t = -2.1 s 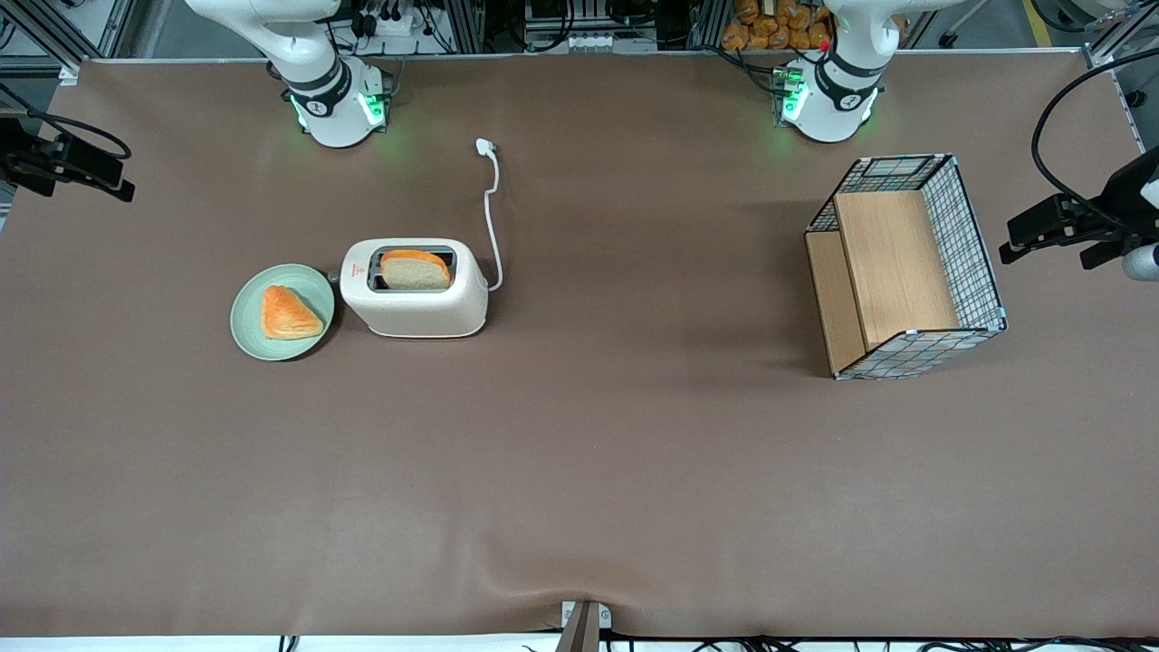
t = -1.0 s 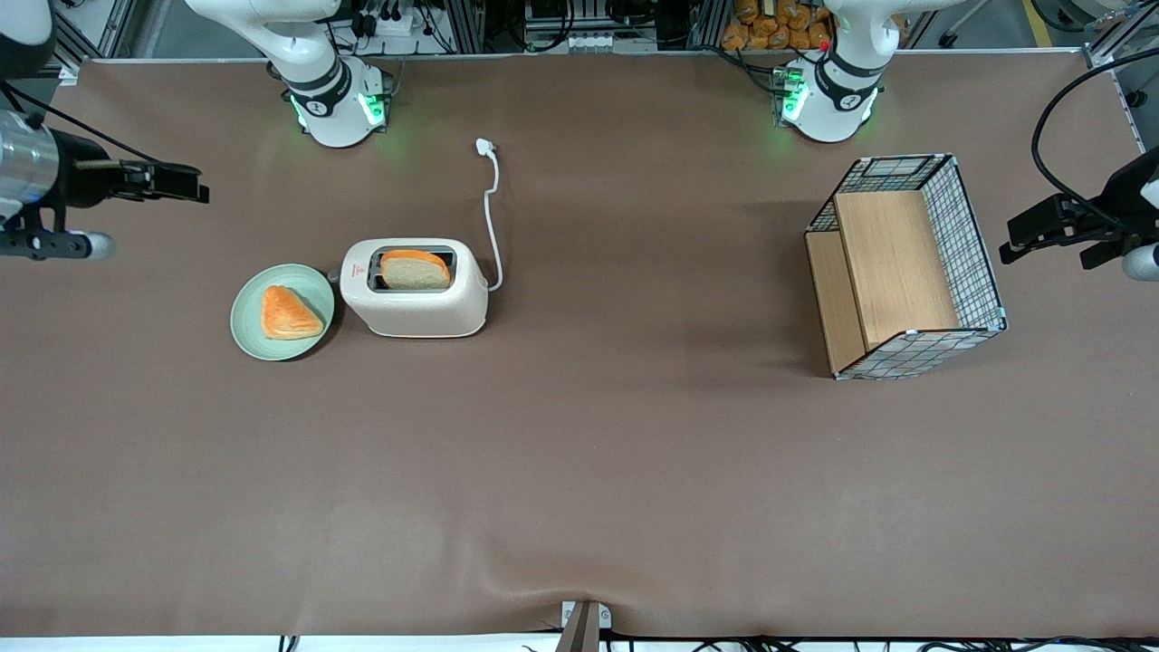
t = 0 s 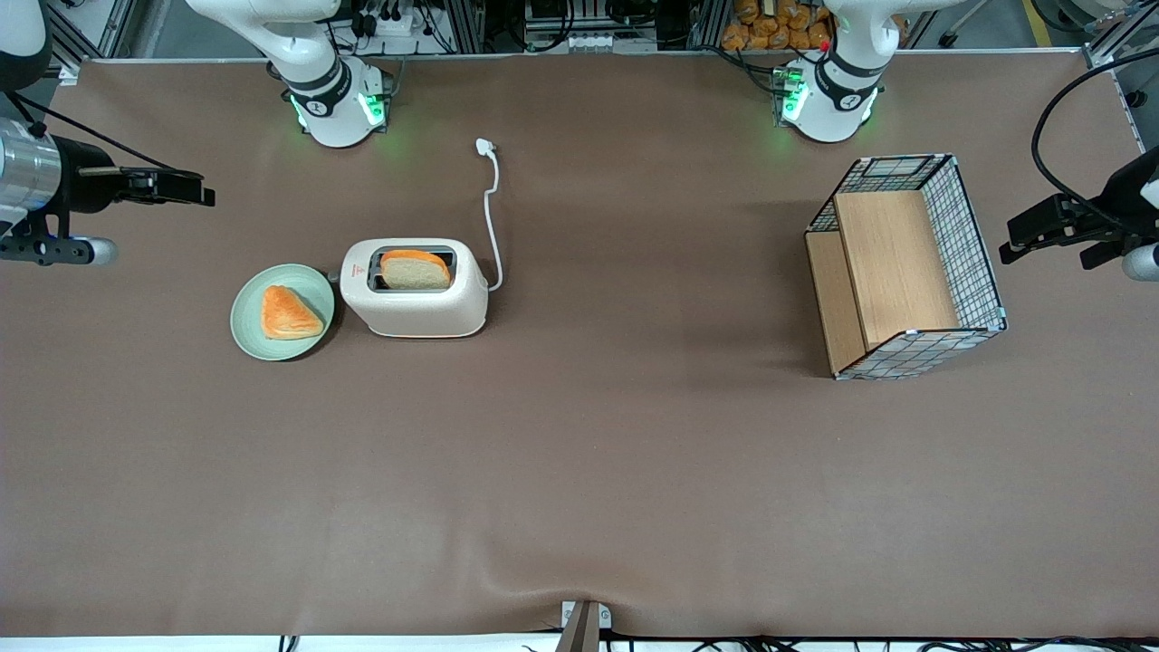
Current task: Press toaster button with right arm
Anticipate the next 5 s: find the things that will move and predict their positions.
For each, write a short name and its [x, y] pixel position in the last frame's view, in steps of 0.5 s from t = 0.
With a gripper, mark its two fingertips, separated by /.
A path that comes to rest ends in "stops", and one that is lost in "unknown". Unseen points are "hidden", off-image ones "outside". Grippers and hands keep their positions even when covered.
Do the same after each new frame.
gripper: [156, 197]/[212, 198] [153, 194]/[208, 195] [146, 192]/[200, 194] [152, 187]/[201, 189] [209, 199]/[219, 200] [252, 221]/[253, 221] [274, 244]/[274, 244] [294, 259]/[294, 259] [311, 267]/[311, 266] [320, 273]/[320, 273] [331, 274]/[331, 274]

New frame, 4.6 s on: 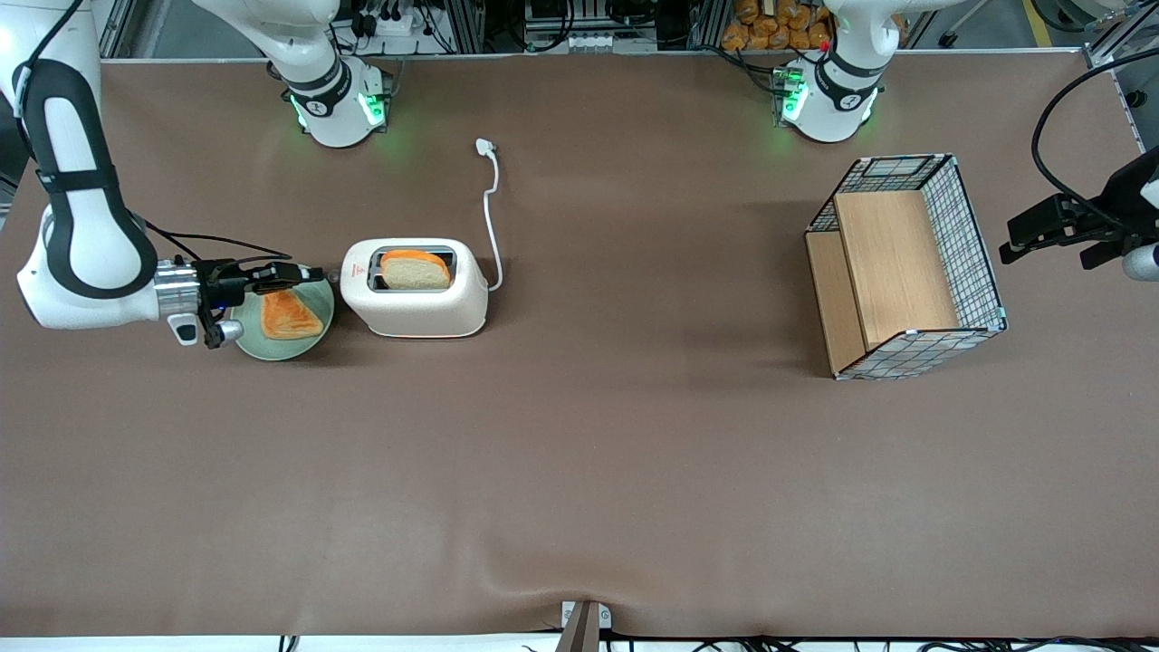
gripper: [323, 273]/[323, 273] [332, 275]/[333, 274] [336, 277]/[336, 277] [339, 281]/[340, 280] [346, 288]/[346, 288] [346, 288]/[346, 288] [343, 293]/[343, 293] [314, 306]/[315, 306] [292, 315]/[302, 304] [227, 307]/[251, 290] [196, 287]/[241, 269]

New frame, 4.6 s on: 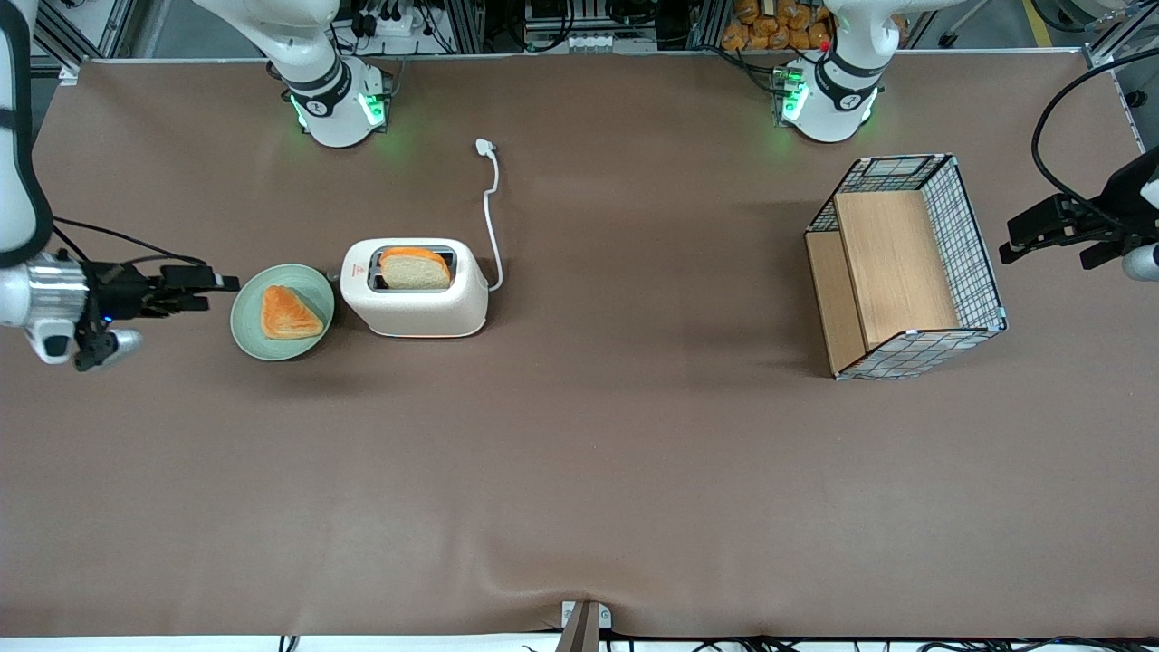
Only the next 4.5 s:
gripper: [209, 302]/[238, 284] [195, 287]/[244, 269] [192, 275]/[242, 260] [208, 265]/[263, 261] [99, 256]/[160, 257] [74, 224]/[137, 232] [62, 214]/[127, 223] [59, 224]/[128, 234] stops

